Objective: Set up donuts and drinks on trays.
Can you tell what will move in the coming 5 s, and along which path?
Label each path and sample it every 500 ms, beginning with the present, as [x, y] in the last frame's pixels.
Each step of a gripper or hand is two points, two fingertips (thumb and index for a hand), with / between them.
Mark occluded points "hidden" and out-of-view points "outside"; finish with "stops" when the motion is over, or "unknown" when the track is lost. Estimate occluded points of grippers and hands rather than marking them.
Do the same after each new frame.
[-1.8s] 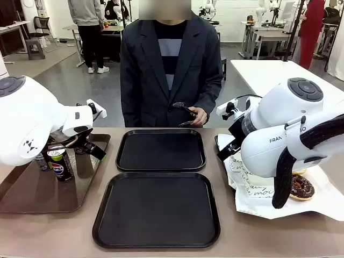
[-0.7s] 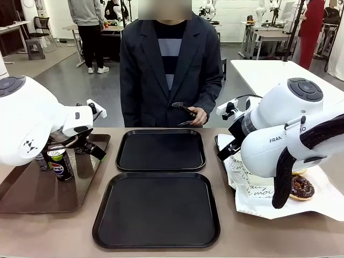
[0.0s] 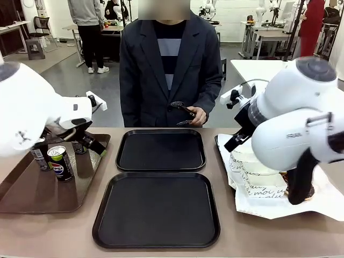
red-iced donut: hidden [275, 146] [275, 146] [275, 146] [274, 145] [273, 143] [272, 133] [268, 111] [236, 98] [186, 101] [164, 118]
printed paper donut holder: [248, 149] [248, 149] [248, 149] [248, 149] [248, 149] [248, 149] [248, 149] [246, 149] [210, 138] [163, 126] [163, 129]
metal tongs: [186, 113] [186, 114] [216, 112] [252, 111] [278, 116] [288, 122] [286, 122] [268, 114] [243, 105] [207, 102] [190, 107]
hand on the left: outside outside outside outside outside outside [181, 119]/[182, 123] [230, 136]/[234, 140] [201, 129]/[199, 137] [154, 115]/[154, 123] [150, 112]/[150, 121]
hand on the right: [187, 108]/[189, 123] [188, 109]/[190, 123] [218, 107]/[223, 119] [253, 105]/[260, 114] [281, 107]/[290, 115] [292, 111]/[301, 119] [288, 114]/[296, 121] [264, 114]/[271, 120] [245, 107]/[246, 114] [214, 103]/[215, 110] [197, 106]/[199, 112]
robot's left gripper: [102, 154]/[85, 142] [76, 167]/[60, 151] [79, 163]/[62, 151] [45, 131]/[39, 140] outside outside outside outside [13, 113]/outside [39, 131]/[7, 130] [57, 142]/[27, 139]
robot's right gripper: [247, 136]/[229, 150] [272, 149]/[252, 166] [271, 147]/[251, 160] [326, 155]/[318, 144] outside outside outside stops

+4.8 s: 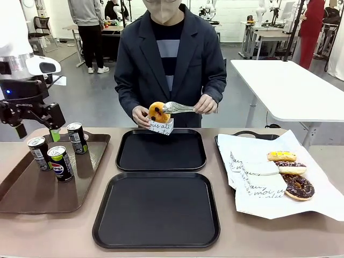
red-iced donut: [160, 113] [170, 127] [180, 141] [188, 152] stops
yellow-iced donut: [281, 156] [281, 156] [281, 156] [281, 156] [281, 156] [281, 156] [281, 156] [281, 156] [281, 156] [280, 151] [278, 145]
printed paper donut holder: [160, 125] [169, 136] [178, 148] [185, 157] stops
black and green Pepsi can: [61, 163] [61, 163] [61, 163] [61, 163] [61, 163] [62, 164] [55, 157] [28, 126] [30, 128] [61, 132] [98, 137]
metal tongs: [187, 109] [194, 105] [201, 102] [204, 99] [193, 100] [193, 100] [205, 105] [245, 116] [291, 132] [298, 131] [295, 126]
hand on the left: [149, 112]/[150, 121] [150, 113]/[150, 120] [151, 113]/[149, 119] [151, 113]/[148, 118] outside outside outside outside outside outside [225, 133]/[232, 136]
hand on the right: [195, 107]/[198, 112] [199, 105]/[201, 112] [203, 103]/[205, 112] [204, 102]/[205, 113] [197, 105]/[195, 114] [196, 105]/[195, 114] [205, 105]/[208, 117] [246, 110]/[255, 118] [295, 118]/[307, 127] [301, 117]/[313, 124] [296, 114]/[307, 119]
robot's left gripper: [55, 141]/[25, 138] [56, 143]/[26, 140] [67, 153]/[39, 151] [69, 156]/[42, 156] [72, 161]/[48, 160] [72, 161]/[55, 162] [68, 158]/[51, 158] [41, 123]/[19, 122] [41, 124]/[19, 123] [98, 126]/[80, 123] [134, 130]/[119, 128]

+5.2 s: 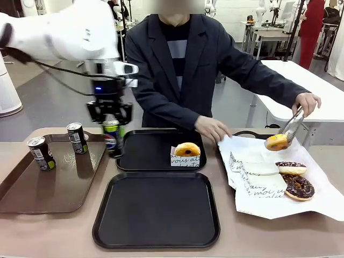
yellow-iced donut: [278, 142] [263, 125] [230, 107] [178, 100] [160, 107] [173, 123] [182, 134] stops
printed paper donut holder: [248, 162] [226, 135] [178, 120] [152, 118] [159, 117] [172, 130] [182, 140] stops
black and green Pepsi can: [113, 139] [65, 143] [35, 145] [65, 143] [106, 140] [123, 144] [89, 152] [45, 161] [33, 166] [72, 159] [124, 149]
metal tongs: [293, 124] [282, 110] [251, 99] [204, 97] [186, 101] [203, 95] [216, 89] [215, 87] [209, 85] [207, 86] [215, 92]
hand on the left: [225, 133]/[232, 136] [210, 119]/[214, 127] [168, 110]/[167, 121] [143, 108]/[142, 117] [150, 107]/[150, 116] [162, 121]/[164, 128] [165, 129]/[166, 136] outside outside outside outside
hand on the right: [295, 113]/[305, 117] [281, 102]/[292, 106] [255, 93]/[263, 99] [212, 94]/[217, 100] [194, 98]/[197, 103] [210, 94]/[212, 102] [222, 91]/[224, 100] [216, 91]/[217, 101] [207, 91]/[209, 100] [205, 92]/[207, 102] [213, 96]/[215, 106]
robot's left gripper: [124, 136]/[109, 134] [36, 140]/[19, 140] [44, 139]/[27, 139] [63, 138]/[47, 137] [119, 137]/[104, 135] [131, 144]/[118, 142] [118, 147]/[104, 145] [39, 160]/[23, 155] [42, 162]/[27, 157] [65, 161]/[50, 156] [137, 147]/[123, 144]

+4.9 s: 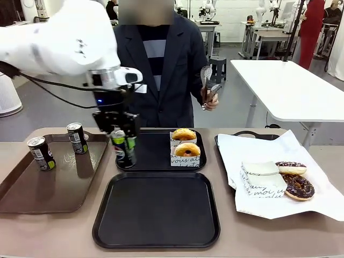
dark-iced donut with white sprinkles: [291, 168] [291, 168] [290, 169] [290, 169] [288, 167] [284, 165] [283, 157] [264, 135] [250, 120] [247, 115] [244, 110]
printed paper donut holder: [260, 173] [260, 173] [260, 173] [260, 173] [258, 173] [256, 173] [255, 173] [255, 173] [254, 172] [252, 170] [250, 168]
black and green Pepsi can: [124, 149] [128, 147] [132, 145] [137, 144] stops
metal tongs: [209, 88] [241, 108] [274, 128] [306, 148] [300, 147] [292, 147] [287, 142] [264, 127] [246, 117] [242, 114] [237, 111]
hand on the left: outside outside outside outside outside outside outside [145, 127]/[140, 129] [164, 133]/[161, 136] [196, 143]/[196, 146] [229, 153]/[232, 157]
hand on the right: [206, 94]/[207, 104] [240, 107]/[245, 117] [273, 121]/[283, 130] [306, 135]/[321, 143] [300, 135]/[313, 140] [292, 135]/[304, 138] [285, 131]/[296, 134] [258, 122]/[268, 125] [239, 115]/[246, 119] [234, 113]/[240, 117] [229, 110]/[233, 116]
robot's left gripper: [131, 148]/[116, 145] [142, 149]/[129, 145] [141, 151]/[128, 146] [144, 144]/[132, 140] [147, 145]/[129, 140] [148, 135]/[127, 130] [126, 136]/[103, 130] [102, 142]/[78, 136] [104, 141]/[80, 135] [66, 126]/[41, 125] [15, 118]/outside

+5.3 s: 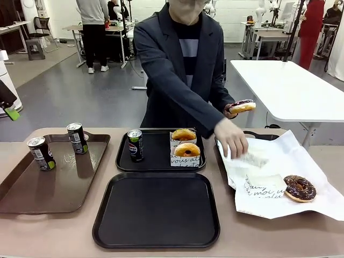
dark-iced donut with white sprinkles: [242, 106] [228, 95] [173, 88] [163, 98] [162, 93] [168, 106] [194, 199] [194, 218] stops
printed paper donut holder: [249, 157] [182, 91] [163, 110] [162, 109] [161, 101] [167, 117] [191, 208] [192, 223] stops
black and green Pepsi can: [41, 154] [41, 154] [41, 154] [41, 154] [41, 154] [41, 154] [41, 154] [41, 154] [41, 154] [41, 154] [34, 152]
metal tongs: [234, 110] [227, 102] [192, 92] [185, 95] [194, 89] [215, 89] [223, 92] [225, 92] [208, 95] [198, 95] [193, 95]
hand on the left: [242, 147]/[245, 153] [171, 81]/[170, 89] [153, 100]/[153, 108] [152, 101]/[153, 107] [149, 94]/[151, 99] [151, 106]/[152, 114] [175, 192]/[174, 207] [177, 206]/[174, 230] [152, 88]/[152, 96] outside outside
hand on the right: [226, 109]/[230, 115] [221, 105]/[224, 111] [203, 94]/[203, 102] [195, 91]/[196, 98] [202, 90]/[202, 100] [213, 95]/[211, 104] [218, 97]/[214, 105] [219, 96]/[216, 105] [206, 101]/[204, 109] [197, 101]/[194, 109] [193, 101]/[190, 109]
robot's left gripper: [16, 119]/outside [31, 125]/[3, 128] [43, 134]/[17, 137] [42, 142]/[16, 143] [43, 149]/[17, 150] [49, 152]/[23, 152] [52, 152]/[27, 152] [53, 153]/[29, 153] [49, 154]/[36, 155] [44, 155]/[43, 155] [48, 154]/[32, 155]

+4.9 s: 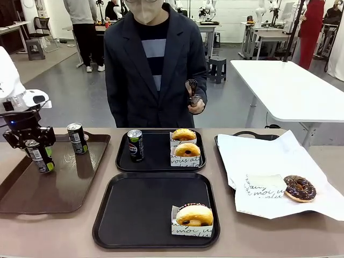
chocolate donut with colorful sprinkles: [299, 189] [299, 189] [299, 189] [299, 189] [299, 189] [299, 189] [299, 189] [300, 189] [300, 190] [298, 190] [248, 128]
printed paper donut holder: [265, 187] [265, 187] [265, 187] [265, 187] [265, 186] [241, 170] [181, 130] [154, 108] [150, 98] [150, 98] [158, 103]
black and green Pepsi can: [40, 155] [13, 141] [5, 132] [13, 133] [71, 150] [99, 168] [62, 180] [33, 187] [9, 190] [16, 189] [69, 182]
metal tongs: [193, 95] [192, 97] [201, 99] [214, 99] [225, 98] [235, 103] [241, 117] [259, 136] [286, 158] [292, 165] [250, 122]
hand on the left: outside outside outside [178, 105]/[180, 113] [221, 151]/[225, 158] [229, 167]/[234, 174] [171, 123]/[171, 132] [145, 99]/[145, 109] [140, 90]/[142, 99] [139, 89]/[142, 100] [148, 94]/[150, 103]
hand on the right: [193, 101]/[190, 109] [192, 102]/[190, 110] [200, 104]/[197, 112] [210, 101]/[207, 110] [220, 98]/[217, 108] [227, 101]/[227, 110] [232, 111]/[237, 119] [247, 126]/[257, 131] [271, 145]/[282, 147] [279, 149]/[288, 153] [247, 114]/[255, 120]
robot's left gripper: [50, 155]/[34, 156] [24, 139]/[5, 138] [13, 128]/outside [17, 129]/outside [91, 154]/[75, 148] [130, 170]/[116, 162] [111, 181]/[99, 171] [1, 195]/outside [8, 193]/[2, 178] [22, 193]/[16, 178] [75, 188]/[64, 175]

